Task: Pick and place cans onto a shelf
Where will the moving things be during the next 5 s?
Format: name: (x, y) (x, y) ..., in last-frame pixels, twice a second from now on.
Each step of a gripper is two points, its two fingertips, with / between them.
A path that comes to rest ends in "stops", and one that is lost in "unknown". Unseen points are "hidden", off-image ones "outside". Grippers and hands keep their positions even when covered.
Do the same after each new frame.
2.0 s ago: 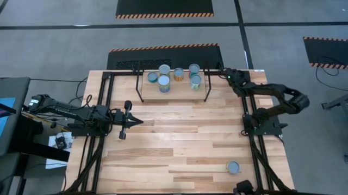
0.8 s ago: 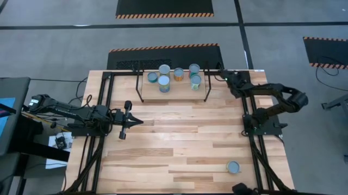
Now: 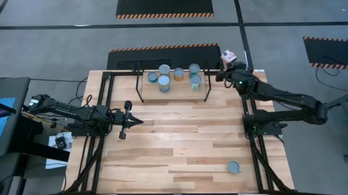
red and white can: (229, 57) (190, 72) (181, 83) (182, 84) (181, 85) (181, 84) (181, 84) (181, 84) (181, 84) hidden hidden
robot's right gripper: (227, 64)/(228, 63) (192, 75)/(192, 75) (184, 86)/(184, 86) (185, 87)/(185, 87) (185, 88)/(185, 87) (184, 88)/(184, 88) (185, 87)/(185, 87) stops

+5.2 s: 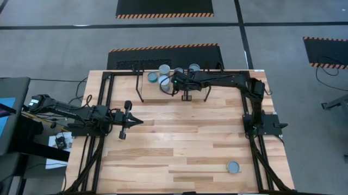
robot's right gripper: (184, 86)/(184, 85) (181, 87)/(181, 87) (177, 85)/(177, 85) (181, 86)/(181, 85) (178, 85)/(178, 84) (178, 81)/(178, 81) (176, 88)/(176, 88) (188, 128)/(188, 128) (213, 160)/(213, 160) (235, 170)/(235, 170) (221, 162)/(221, 161)

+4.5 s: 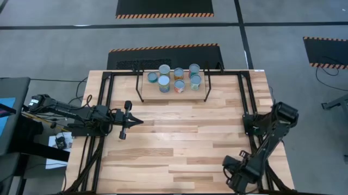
short yellow can: hidden hidden (217, 159) (218, 159) (217, 158) (216, 158) hidden hidden hidden (158, 124) (158, 124)
robot's right gripper: (235, 170)/(235, 170) (221, 162)/(221, 161) (218, 167)/(219, 164) (218, 167)/(219, 160) (218, 166)/(218, 161) (210, 163)/(210, 162) (172, 141)/(172, 140) (160, 130)/(160, 129) (158, 126)/(157, 123) (158, 124)/(158, 123) (172, 125)/(172, 125)

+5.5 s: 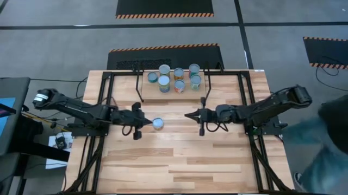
robot's left gripper: (152, 122)/(152, 122) (154, 123)/(154, 126) (158, 125)/(158, 129) (160, 125)/(160, 125) (157, 100)/(157, 100) (155, 93)/(155, 93) (152, 99)/(152, 99) (150, 93)/(150, 93) (151, 92)/(151, 92) (151, 90)/(151, 90) (150, 89)/(150, 90)

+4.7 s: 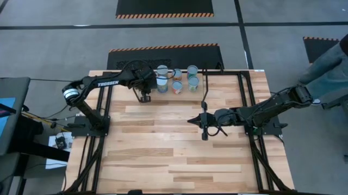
robot's left gripper: (150, 89)/(150, 90) (150, 89)/(150, 90) (150, 87)/(150, 89) (149, 85)/(149, 87) (144, 96)/(144, 96) (135, 104)/(135, 104) (136, 103)/(136, 103) (144, 104)/(144, 104) (139, 111)/(139, 111) (136, 114)/(136, 114) (135, 115)/(135, 115)
robot's right gripper: (187, 122)/(187, 121) (187, 122)/(187, 121) (187, 122)/(187, 121) (187, 122)/(187, 121) (193, 114)/(193, 113) (199, 102)/(199, 101) (202, 108)/(202, 108) (204, 111)/(204, 110) (209, 110)/(209, 110) (217, 107)/(217, 107) (217, 108)/(217, 107)

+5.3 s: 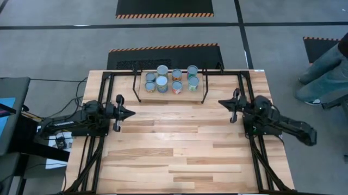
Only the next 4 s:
robot's left gripper: (135, 114)/(135, 114) (136, 107)/(136, 107) stops

